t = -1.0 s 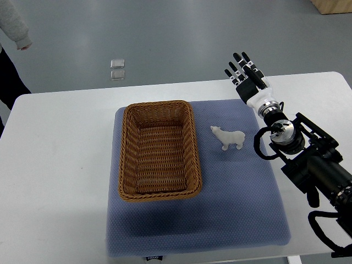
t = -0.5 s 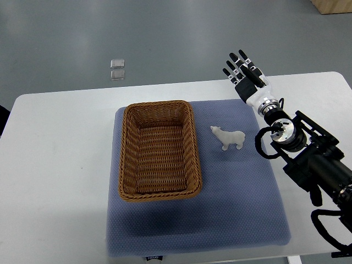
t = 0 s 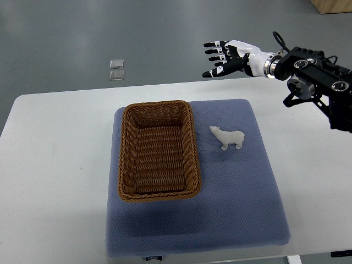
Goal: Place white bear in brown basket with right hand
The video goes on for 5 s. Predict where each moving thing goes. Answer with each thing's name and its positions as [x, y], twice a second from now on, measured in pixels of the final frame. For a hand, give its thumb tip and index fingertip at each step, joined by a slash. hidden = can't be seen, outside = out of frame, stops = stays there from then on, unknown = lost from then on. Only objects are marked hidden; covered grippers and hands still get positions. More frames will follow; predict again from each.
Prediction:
white toy bear: [229, 137] [229, 137] [229, 137] [229, 137] [229, 137] [230, 135] [211, 114] [186, 88] [160, 102] [149, 130] [153, 136]
black and white robot hand: [203, 75]/[205, 45] [215, 101]/[208, 73] [226, 127]/[211, 100] [234, 145]/[218, 119] [232, 146]/[221, 127] [233, 143]/[225, 126] [214, 122]/[207, 105] [191, 97]/[183, 78] [165, 111]/[157, 91] [155, 139]/[147, 120] [158, 144]/[150, 126]

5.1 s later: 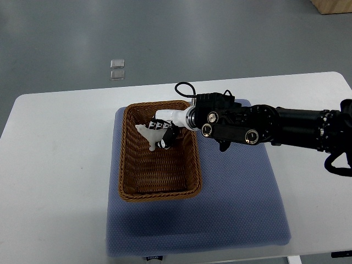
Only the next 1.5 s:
black and white robot hand: [158, 145]/[151, 128] [155, 136]/[141, 108] [176, 64]/[178, 36] [244, 56]/[242, 39]

